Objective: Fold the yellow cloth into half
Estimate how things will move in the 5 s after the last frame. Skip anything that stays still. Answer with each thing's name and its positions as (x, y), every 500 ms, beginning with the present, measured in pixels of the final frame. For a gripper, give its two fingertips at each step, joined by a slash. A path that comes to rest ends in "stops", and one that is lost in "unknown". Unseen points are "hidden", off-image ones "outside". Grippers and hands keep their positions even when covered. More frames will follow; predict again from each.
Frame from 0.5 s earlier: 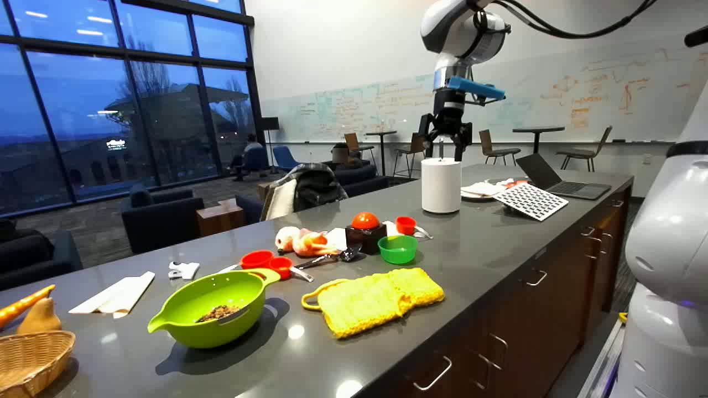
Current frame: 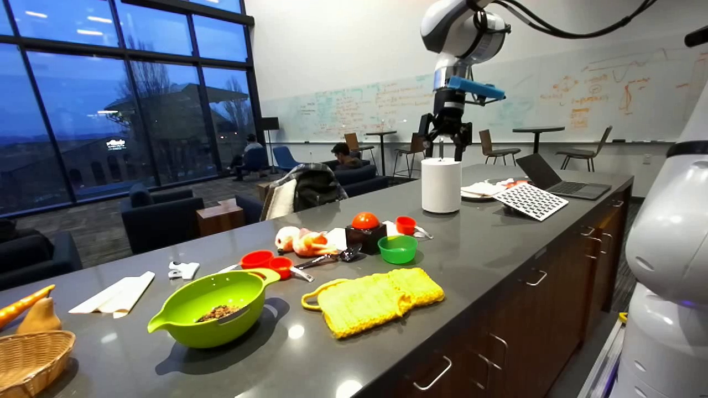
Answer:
gripper: (457, 162)/(430, 159) (452, 179)/(425, 177) (448, 214)/(419, 215) (448, 217)/(419, 220) (442, 228)/(413, 230) (438, 250)/(406, 250) (439, 273)/(406, 273) (441, 287)/(409, 286) (436, 290)/(420, 290) (420, 289)/(418, 289) (406, 268)/(403, 269)

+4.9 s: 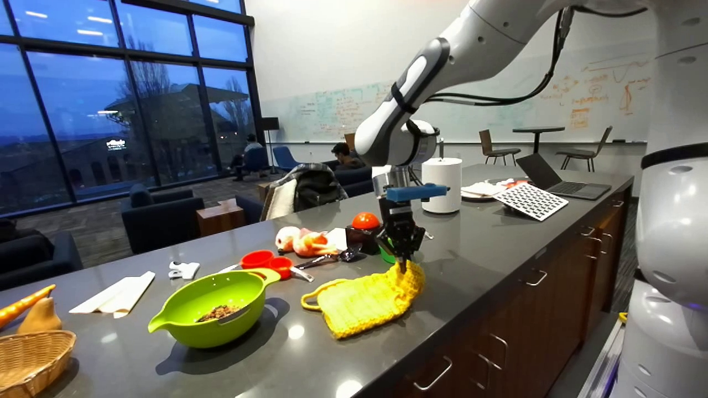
yellow knitted cloth: (368, 300) (363, 300) (358, 301) (355, 305) (353, 306) (349, 307) stops
gripper: (408, 272)/(406, 273) (387, 255)/(385, 255) (370, 263)/(368, 264) (355, 288)/(353, 289) (339, 315)/(336, 316) (327, 322)/(324, 323) (328, 316)/(312, 323) (331, 293)/(301, 308) (335, 257)/(306, 271) (350, 245)/(322, 258) (356, 248)/(327, 260)

